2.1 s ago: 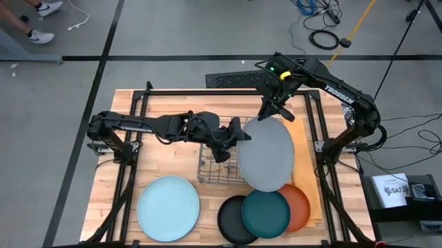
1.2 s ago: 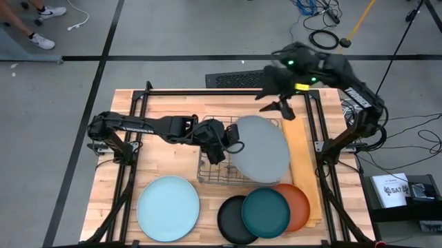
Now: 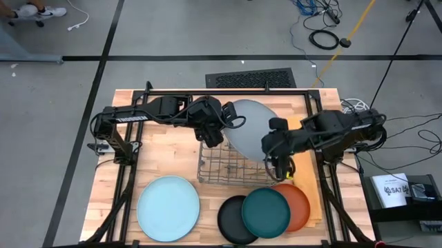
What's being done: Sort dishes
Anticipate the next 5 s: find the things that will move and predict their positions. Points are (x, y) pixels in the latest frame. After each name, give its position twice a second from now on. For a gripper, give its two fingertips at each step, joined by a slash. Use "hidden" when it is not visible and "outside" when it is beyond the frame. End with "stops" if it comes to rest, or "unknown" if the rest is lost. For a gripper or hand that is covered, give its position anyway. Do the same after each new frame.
grey plate: (251, 131) (251, 134) (252, 133) (251, 134) (245, 139) (244, 140) (247, 142) (246, 145) (232, 134) (204, 124) (200, 111)
robot's left gripper: (232, 125)/(231, 125) (231, 128)/(230, 128) (230, 126)/(229, 126) (231, 128)/(231, 128) (234, 119)/(228, 126) (215, 96)/(213, 109) (178, 86)/(180, 100) (170, 102)/(169, 116) (171, 102)/(170, 116) (178, 99)/(177, 114) (179, 96)/(178, 111)
robot's right gripper: (263, 160)/(262, 149) (263, 165)/(262, 154) (260, 167)/(259, 156) (253, 160)/(253, 153) (254, 158)/(254, 158) (255, 168)/(255, 168) (252, 170)/(252, 170) (249, 175)/(249, 175) (245, 151)/(245, 151) (202, 153)/(202, 153) (221, 125)/(221, 125)

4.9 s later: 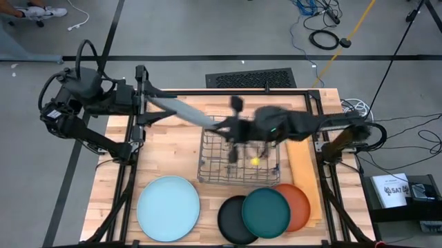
grey plate: (184, 112) (271, 90) (270, 110) (270, 130) (262, 139) (254, 149) (252, 152) stops
robot's left gripper: (178, 97)/(178, 112) (178, 97)/(177, 112) (190, 96)/(191, 111) (198, 98)/(199, 113) (202, 102)/(203, 116) (206, 106)/(205, 121) (218, 130)/(212, 140) (235, 125)/(229, 134) (241, 126)/(234, 135) (245, 134)/(240, 138) (237, 137)/(236, 138)
robot's right gripper: (206, 129)/(206, 128) (284, 115)/(284, 114) (284, 134)/(284, 134) (279, 158)/(279, 158) (266, 176)/(267, 176) (261, 179)/(262, 179) (262, 178)/(262, 178) (262, 178)/(262, 178) (262, 179)/(262, 178) (261, 179)/(261, 178) (259, 184)/(263, 178)

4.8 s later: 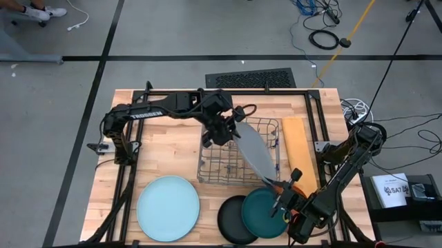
grey plate: (254, 153) (245, 151) (232, 145) (237, 147) (242, 148) (251, 143) (266, 133) (282, 118) (272, 121) (264, 133) (266, 142)
robot's left gripper: (240, 137)/(239, 138) (229, 137)/(229, 137) (209, 134)/(209, 134) (212, 141)/(211, 141) (227, 134)/(227, 134) (231, 132)/(231, 132) (242, 129)/(242, 130) (263, 126)/(263, 126) (264, 135)/(264, 135) (262, 144)/(262, 144) (269, 155)/(269, 155)
robot's right gripper: (261, 179)/(262, 178) (259, 196)/(265, 183) (272, 206)/(275, 192) (275, 194)/(279, 181) (274, 189)/(278, 177) (272, 189)/(277, 177) (280, 176)/(287, 163) (296, 159)/(304, 145) (309, 139)/(318, 124) (318, 121)/(326, 105) (320, 117)/(328, 100)

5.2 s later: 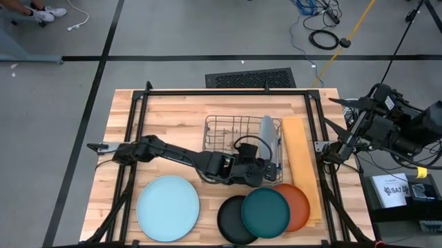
grey plate: (267, 146) (268, 146) (269, 147) (275, 148) (280, 149) stops
robot's left gripper: (269, 159)/(270, 159) (270, 159)/(270, 159) (274, 158)/(281, 160) (286, 154)/(294, 159) (293, 153)/(299, 162) (291, 150)/(297, 161) (254, 176)/(253, 190) (203, 196)/(204, 209) (193, 204)/(193, 212) (166, 180)/(166, 180) (169, 173)/(169, 173)
robot's right gripper: (320, 116)/(328, 100) (320, 117)/(328, 101) (320, 117)/(328, 101) (319, 117)/(328, 101) (319, 117)/(328, 101) (319, 117)/(328, 101) (318, 119)/(327, 103) (309, 147)/(312, 130) (273, 182)/(275, 168) (247, 217)/(245, 203) (236, 224)/(234, 210)

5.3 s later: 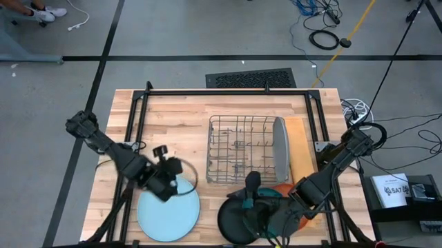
light blue plate: (168, 209) (168, 209) (168, 209) (169, 207) (170, 196) (171, 185) (172, 176) stops
robot's left gripper: (178, 167)/(179, 170) (176, 164)/(174, 174) (172, 167)/(170, 175) (172, 172)/(170, 179) (174, 173)/(173, 180) (173, 158)/(173, 166) (172, 141)/(174, 146) (174, 173)/(175, 181) (171, 200)/(171, 210) (173, 198)/(174, 208) (173, 196)/(173, 204)
robot's right gripper: (229, 211)/(227, 198) (233, 204)/(232, 191) (238, 205)/(239, 191) (238, 205)/(239, 191) (238, 205)/(239, 191) (237, 204)/(238, 190) stops

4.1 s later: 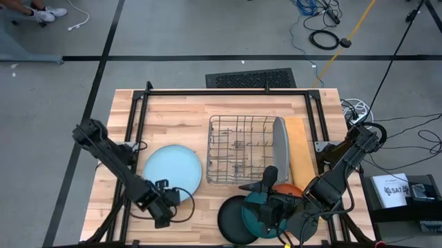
light blue plate: (173, 174) (174, 174) (175, 173) (175, 173) (177, 173) (179, 173) (181, 174) (172, 168) (179, 170) stops
robot's left gripper: (170, 202)/(171, 212) (173, 195)/(174, 206) (173, 197)/(173, 203) (176, 201)/(176, 201) (186, 198)/(186, 198) (180, 191)/(181, 201) (159, 191)/(156, 202) (161, 194)/(161, 195) (171, 199)/(171, 199) (180, 194)/(180, 194) (183, 189)/(183, 189)

